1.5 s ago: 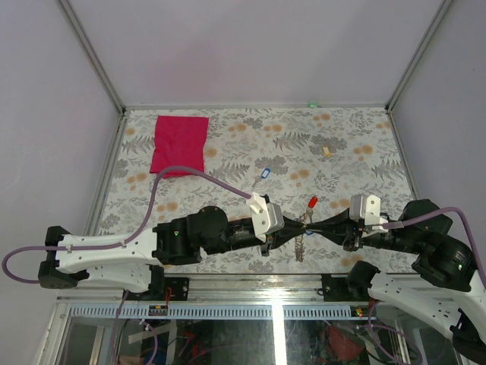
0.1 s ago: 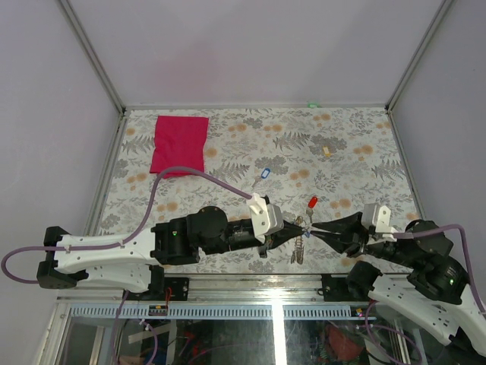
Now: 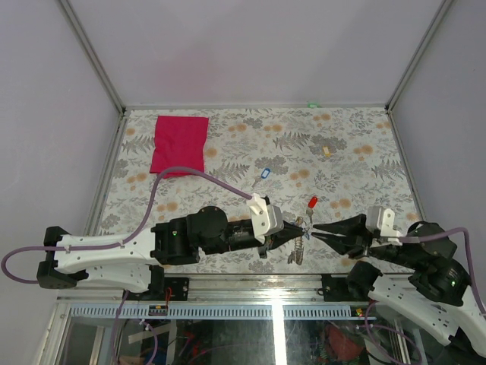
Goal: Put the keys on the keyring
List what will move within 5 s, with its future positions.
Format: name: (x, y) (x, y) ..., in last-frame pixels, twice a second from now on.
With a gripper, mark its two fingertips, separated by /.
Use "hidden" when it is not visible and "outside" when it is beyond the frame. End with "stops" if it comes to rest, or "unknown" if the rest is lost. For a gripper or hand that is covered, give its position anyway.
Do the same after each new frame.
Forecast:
large metal keyring with clips and tagged keys: (298, 240) (298, 244) (297, 247) (296, 250) (291, 252) (287, 251) (290, 253) (291, 257) (292, 259) (291, 259) (300, 247)
robot's left gripper: (304, 231)/(304, 232) (305, 237)/(305, 238) (305, 240)/(305, 240) (304, 240)/(304, 241) (297, 237)/(298, 244) (293, 237)/(293, 244) (293, 236)/(294, 244) (296, 236)/(297, 244) (297, 236)/(298, 243) (300, 237)/(300, 238) (301, 240)/(301, 240)
robot's right gripper: (312, 232)/(313, 226) (308, 239)/(308, 231) (304, 241)/(304, 236) (302, 242)/(302, 240) (301, 240)/(301, 240) (300, 237)/(300, 237) (301, 238)/(301, 238) (299, 239)/(299, 239) (299, 239)/(299, 239) (300, 239)/(300, 239) (303, 242)/(303, 239)

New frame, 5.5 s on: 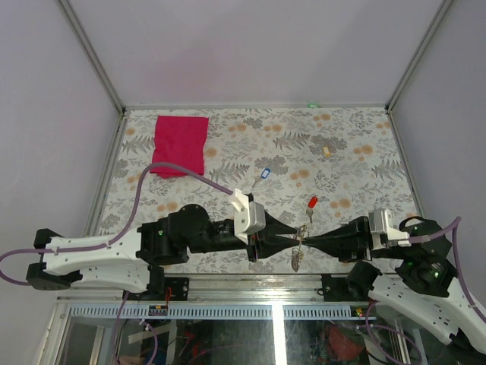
large metal keyring with clips and tagged keys: (299, 247) (307, 244) (317, 237) (331, 228) (341, 224) (342, 227) (340, 223) (336, 222) (333, 222) (331, 223) (332, 228)
key with red tag: (311, 208) (311, 208) (311, 208) (311, 208) (311, 208) (311, 208) (311, 209) (298, 221) (287, 228) (284, 230) (283, 229)
robot's left gripper: (299, 232)/(300, 241) (271, 201)/(279, 211) (272, 195)/(287, 201) (292, 193)/(307, 196) (298, 197)/(311, 202) (301, 204)/(310, 209) (304, 206)/(308, 207) (291, 213)/(292, 213) (271, 220)/(277, 224) (277, 221)/(283, 227) (277, 222)/(283, 230)
robot's right gripper: (303, 240)/(303, 240) (316, 230)/(316, 230) (327, 222)/(327, 222) (346, 211)/(346, 211) (353, 208)/(353, 208) (353, 208)/(353, 208) (352, 209)/(352, 209) (346, 211)/(346, 211) (343, 212)/(343, 212) (342, 213)/(342, 213) (339, 214)/(339, 214)

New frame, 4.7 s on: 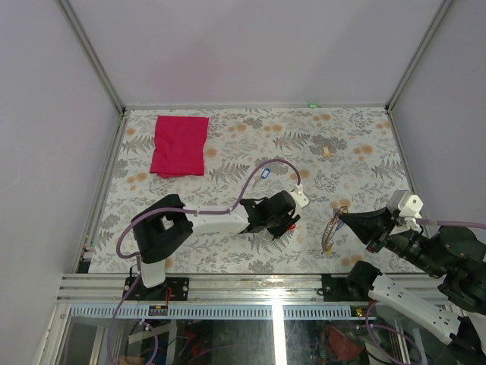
large metal keyring with clips and tagged keys: (333, 228) (331, 227) (329, 226) (324, 234) (306, 239) (295, 239) (293, 237) (289, 234) (284, 231) (281, 227) (280, 224)
key with red tag: (284, 230) (283, 229) (281, 228) hidden (285, 226) (285, 227) (285, 227) (283, 225) (278, 223) (275, 218) (274, 215)
robot's left gripper: (278, 221)/(284, 228) (278, 225)/(281, 229) (279, 225)/(280, 226) (280, 218)/(280, 218) (285, 216)/(285, 217) (283, 224)/(283, 225) (284, 225)/(284, 226) (282, 219)/(282, 220) (275, 215)/(275, 216) (272, 213)/(272, 213) (272, 209)/(272, 210)
robot's right gripper: (340, 214)/(340, 214) (339, 215)/(339, 215) (338, 215)/(338, 215) (333, 221)/(333, 221) (309, 229)/(309, 229) (298, 232)/(298, 232) (298, 229)/(298, 229) (299, 222)/(299, 222) (287, 219)/(287, 219) (283, 215)/(283, 215) (286, 206)/(286, 206)

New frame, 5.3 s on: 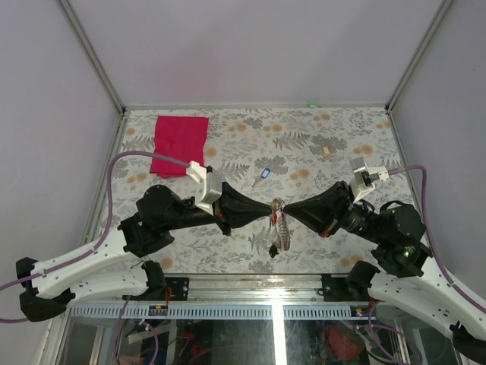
large metal keyring with clips and tagged keys: (281, 224) (279, 224) (280, 224) (282, 224) (284, 221) (286, 217) (289, 215) (289, 222) stops
key with red tag: (273, 215) (273, 216) (275, 216) (277, 215) (278, 215) (282, 211) (287, 210) (286, 216) (288, 218) stops
robot's left gripper: (272, 209)/(272, 210) (274, 208)/(274, 209) (275, 209)/(275, 209) (277, 211)/(277, 211) (277, 211)/(277, 212) (277, 210)/(278, 212) (276, 207)/(277, 214) (279, 201)/(280, 212) (287, 208)/(287, 216) (291, 211)/(291, 216) (292, 210)/(292, 215)
robot's right gripper: (285, 207)/(285, 207) (284, 207)/(284, 207) (284, 210)/(284, 210) (286, 208)/(286, 208) (287, 206)/(287, 206) (289, 201)/(289, 201) (293, 197)/(293, 197) (293, 208)/(293, 208) (294, 208)/(294, 208) stops

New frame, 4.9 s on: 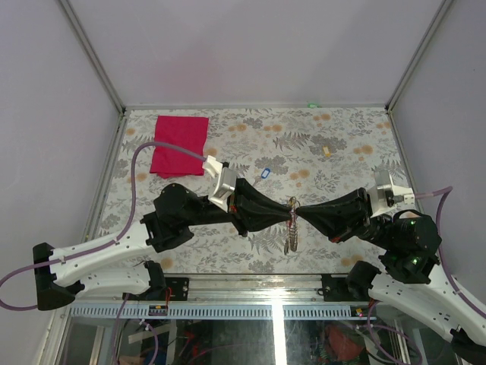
large metal keyring with clips and tagged keys: (292, 224) (292, 223) (293, 224) (295, 224) (294, 225) (293, 225) (288, 226) (284, 230) (280, 245) (272, 243) (274, 243)
key with red tag: (291, 217) (292, 216) (292, 217) (293, 217) (293, 219) (292, 220) (285, 222) (279, 224) hidden hidden hidden
robot's left gripper: (292, 210)/(292, 215) (292, 209)/(292, 215) (291, 208)/(291, 214) (294, 209)/(294, 215) (295, 211)/(296, 215) (296, 214)/(296, 215) (289, 215)/(289, 216) (282, 221)/(282, 222) (278, 229)/(278, 230) stops
robot's right gripper: (297, 209)/(297, 209) (298, 208)/(298, 208) (301, 209)/(301, 209) (299, 209)/(299, 209) (298, 210)/(298, 210) (298, 212)/(298, 210) (310, 226)/(313, 212) (298, 231)/(299, 218) (287, 234)/(287, 223) (279, 237)/(279, 226) (276, 233)/(276, 228)

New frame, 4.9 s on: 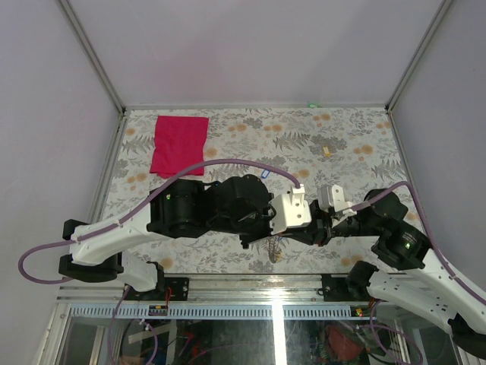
large metal keyring with clips and tagged keys: (273, 243) (276, 245) (280, 242) (282, 242) (284, 240) (288, 240) (293, 240) (297, 238) (300, 234) (301, 231) (309, 227)
key with red tag: hidden hidden (278, 237) (280, 236) (284, 234) (287, 233) (291, 233) (295, 230) (298, 227) (295, 224) (305, 217)
robot's left gripper: (274, 230)/(274, 231) (274, 229)/(275, 231) (267, 224)/(269, 234) (278, 224)/(280, 236) (282, 229)/(283, 235) (284, 231)/(284, 232) (289, 229)/(289, 230) (295, 230)/(296, 231) (297, 228)/(297, 229) (289, 225)/(290, 228) (287, 219)/(289, 229)
robot's right gripper: (277, 233)/(276, 228) (276, 230)/(276, 230) (283, 233)/(283, 233) (284, 231)/(284, 231) (286, 230)/(286, 230) (291, 229)/(291, 229) (297, 227)/(297, 227) (300, 224)/(300, 224) (306, 219)/(306, 219) (308, 213)/(308, 213) (314, 212)/(314, 212)

